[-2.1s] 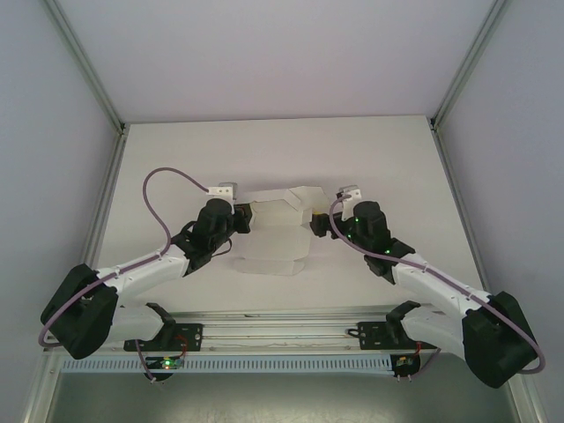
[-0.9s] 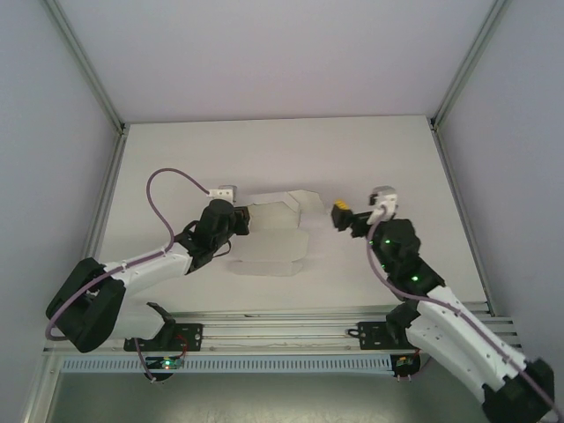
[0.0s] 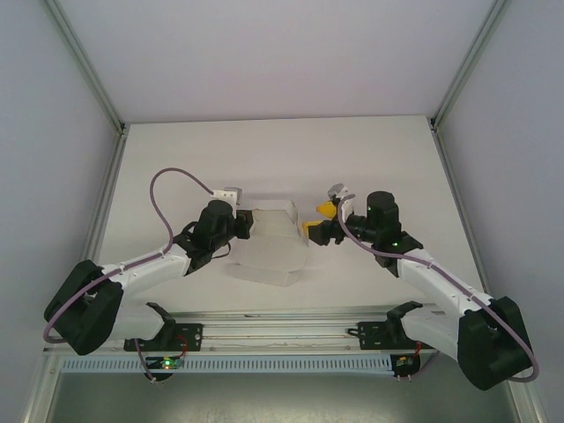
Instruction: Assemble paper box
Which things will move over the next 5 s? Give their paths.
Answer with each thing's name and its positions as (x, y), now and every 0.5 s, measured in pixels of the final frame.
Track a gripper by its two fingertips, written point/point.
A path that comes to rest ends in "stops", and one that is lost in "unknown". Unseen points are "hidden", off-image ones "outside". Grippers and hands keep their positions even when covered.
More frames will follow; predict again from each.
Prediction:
white paper box: (268, 241) (267, 241) (267, 242) (267, 241) (272, 232) (278, 222) (280, 219) (284, 221) (281, 226) (280, 235) (274, 237)
robot's left gripper: (250, 211)/(251, 211) (250, 212)/(251, 212) (250, 213)/(251, 213) (250, 214)/(251, 214) (248, 210)/(250, 210) (247, 205)/(249, 204) (243, 203)/(245, 203) (253, 208)/(255, 208) (251, 213)/(252, 213) (254, 212)/(256, 212) (269, 210)/(271, 211)
robot's right gripper: (303, 223)/(316, 208) (290, 229)/(300, 213) (279, 228)/(293, 210) (282, 214)/(291, 206) (295, 193)/(295, 193) (298, 177)/(299, 177) (297, 174)/(299, 174) (301, 182)/(302, 182) (293, 194)/(306, 186) (318, 199)/(350, 185) (322, 201)/(348, 195)

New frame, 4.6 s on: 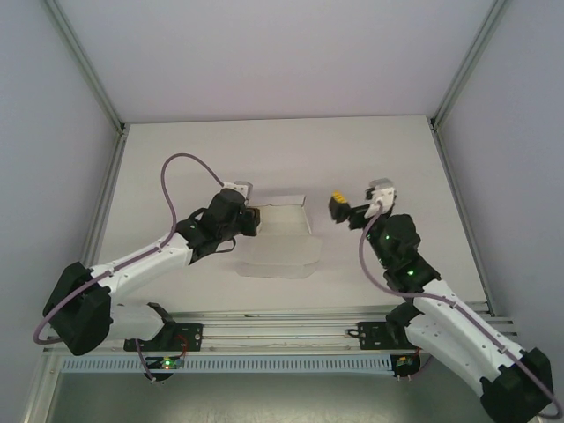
white paper box: (279, 237) (273, 238) (268, 237) (267, 236) (270, 243) (246, 243) (255, 234) (275, 226) stops
robot's left gripper: (257, 211)/(258, 211) (270, 209)/(271, 210) (262, 196)/(264, 197) (258, 194)/(260, 194) (270, 203)/(272, 204) (263, 208)/(263, 209) (288, 220)/(287, 221) (306, 214)/(294, 223) (293, 170)/(299, 206) (199, 197)/(234, 202) (223, 200)/(250, 214)
robot's right gripper: (337, 190)/(370, 183) (314, 203)/(339, 196) (298, 207)/(317, 201) (297, 204)/(315, 199) (297, 207)/(316, 201) (363, 193)/(396, 196) (375, 206)/(408, 211) (375, 210)/(407, 215) (351, 217)/(380, 217) (306, 219)/(333, 204) (296, 199)/(308, 180)

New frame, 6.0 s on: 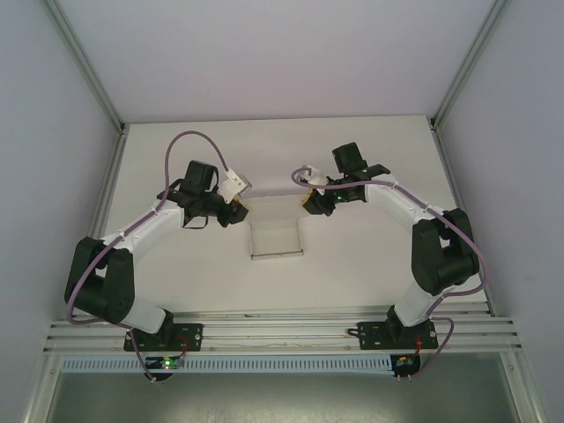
white paper box: (276, 226) (277, 219) (281, 206) (280, 198) (283, 201) (285, 208) (288, 217) stops
robot's left gripper: (244, 205)/(249, 209) (250, 203)/(250, 204) (254, 187)/(254, 187) (256, 182)/(256, 182) (258, 187)/(258, 187) (261, 196)/(261, 196) (263, 210)/(269, 209) (251, 215)/(281, 215) (234, 200)/(268, 198) (253, 209)/(277, 197) (266, 217)/(282, 207)
robot's right gripper: (302, 204)/(303, 201) (304, 198)/(304, 198) (304, 186)/(304, 186) (302, 180)/(302, 180) (302, 187)/(302, 187) (305, 196)/(305, 196) (310, 207)/(311, 207) (312, 209)/(312, 209) (313, 211)/(313, 211) (313, 214)/(313, 214) (313, 226)/(319, 225)

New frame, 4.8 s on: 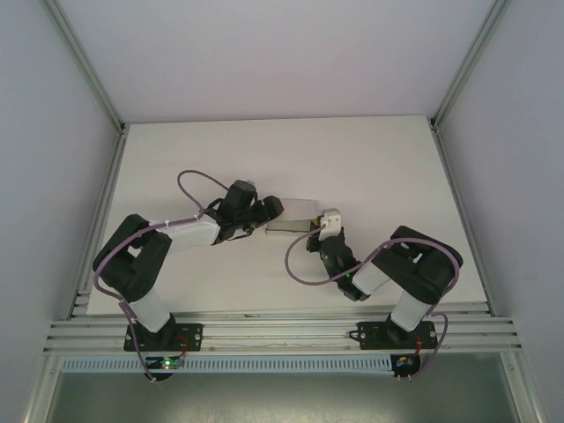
robot's left gripper: (265, 216)/(282, 206) (266, 217)/(280, 208) (266, 218)/(281, 210) (268, 219)/(283, 211) (268, 221)/(283, 214) (261, 216)/(279, 210) (270, 213)/(276, 210) (266, 215)/(269, 213) (266, 216)/(268, 214) (266, 215)/(268, 214) (255, 196)/(278, 198)
robot's right gripper: (315, 218)/(315, 218) (307, 232)/(329, 224) (312, 232)/(338, 222) (301, 209)/(325, 209) (306, 211)/(316, 213) (308, 212)/(315, 214) (307, 213)/(317, 215) (306, 206)/(325, 211) (296, 215)/(311, 223) (301, 211)/(306, 215) (303, 207)/(308, 210)

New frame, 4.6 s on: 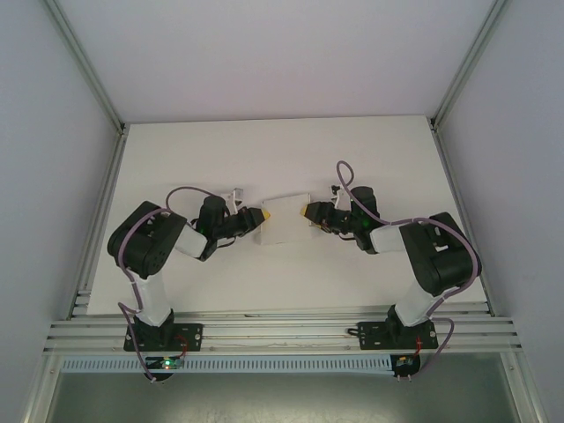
white paper box: (286, 219) (289, 216) (292, 213) (293, 209) (291, 210) (291, 211) (292, 209) (286, 220) (279, 234) (277, 240) (279, 240)
robot's left gripper: (266, 215)/(268, 213) (262, 194)/(287, 205) (277, 213)/(296, 242) (280, 209)/(295, 235) (281, 206)/(294, 229) (284, 210)/(292, 223) (285, 210)/(291, 220) (285, 210)/(291, 222) (275, 232)/(279, 247) stops
robot's right gripper: (301, 210)/(306, 214) (304, 207)/(308, 211) (308, 205)/(312, 210) (309, 200)/(312, 207) (308, 203)/(310, 211) (307, 205)/(309, 213) (306, 202)/(311, 224) (323, 191)/(337, 202) (322, 203)/(341, 199) (312, 216)/(330, 203) (309, 230)/(324, 218)

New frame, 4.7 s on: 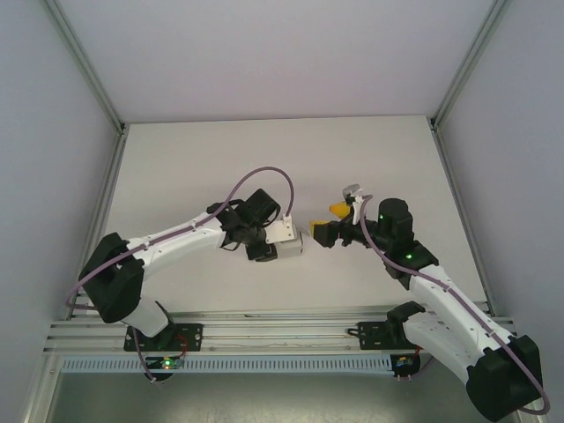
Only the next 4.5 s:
robot's left gripper: (272, 237)/(275, 251) (276, 232)/(279, 248) (276, 232)/(279, 248) (276, 232)/(279, 248) (275, 232)/(278, 247) (274, 231)/(277, 246) (276, 228)/(279, 243) (274, 217)/(283, 246) (249, 193)/(274, 217) (235, 220)/(253, 230)
robot's right gripper: (310, 222)/(329, 207) (308, 230)/(321, 221) (304, 228)/(311, 222) (305, 224)/(306, 224) (302, 225)/(302, 225) (301, 226)/(301, 226) (304, 231)/(304, 230) (302, 227)/(302, 227) stops

